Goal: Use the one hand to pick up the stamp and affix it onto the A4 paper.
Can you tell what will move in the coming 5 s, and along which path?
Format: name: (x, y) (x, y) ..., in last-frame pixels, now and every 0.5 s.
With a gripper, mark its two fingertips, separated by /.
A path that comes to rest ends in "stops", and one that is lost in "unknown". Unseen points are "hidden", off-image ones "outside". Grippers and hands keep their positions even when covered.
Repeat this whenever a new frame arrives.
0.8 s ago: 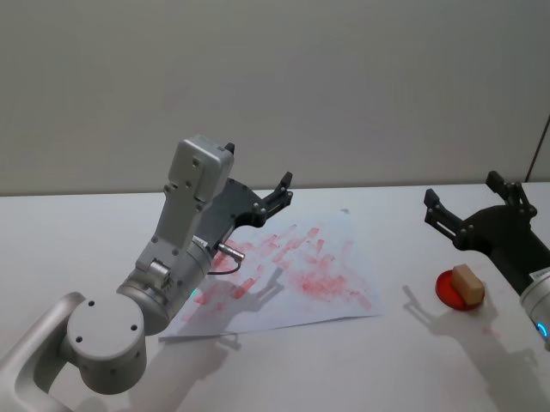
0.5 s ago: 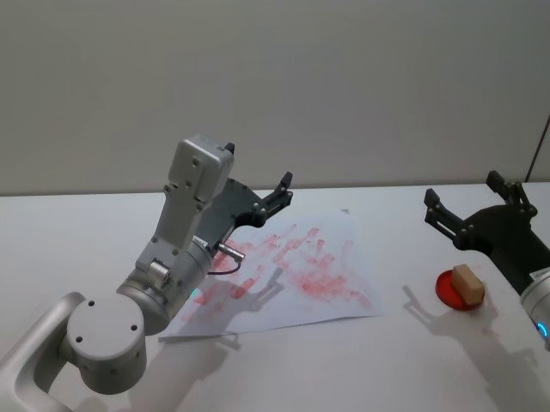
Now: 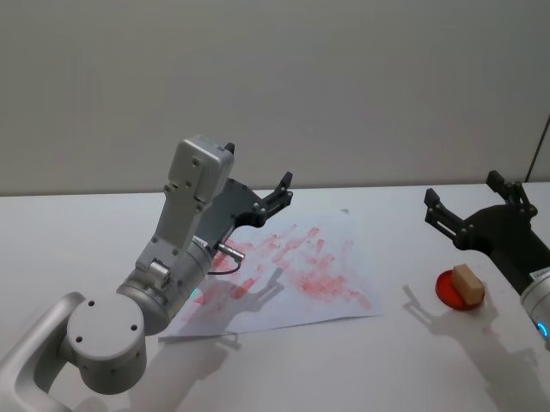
wooden block stamp: (467, 284) (467, 284) (467, 284) (467, 284) (467, 284) (467, 284) (467, 284) (466, 284) (458, 275) (428, 249) (392, 245)
robot's right gripper: (429, 197)/(487, 179) (429, 197)/(487, 179) (430, 198)/(488, 181) (453, 231)/(512, 216) (469, 267)/(527, 254) (452, 283)/(507, 268) (440, 287)/(490, 271) (444, 284)/(472, 275) (450, 278)/(462, 274) (420, 244)/(431, 238) (365, 230)/(374, 223)

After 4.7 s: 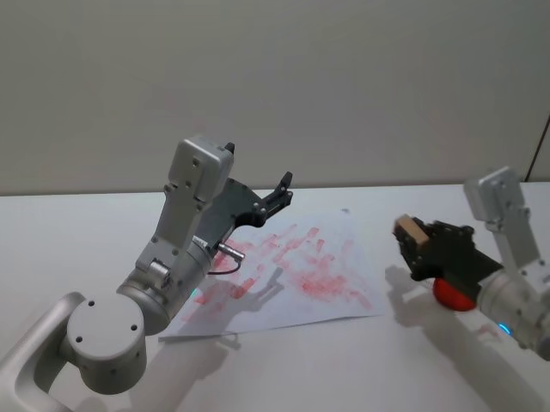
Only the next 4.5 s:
wooden block stamp: (411, 235) (379, 251) (347, 268) (327, 267) (344, 237) (392, 224) (447, 248) (460, 264) (455, 276) (454, 279)
robot's right gripper: (399, 233)/(409, 226) (346, 238)/(355, 231) (321, 271)/(330, 264) (317, 273)/(325, 266) (328, 230)/(337, 223) (390, 213)/(400, 208) (443, 245)/(455, 241) (452, 262)/(463, 258) (444, 273)/(455, 269) (430, 281)/(460, 268)

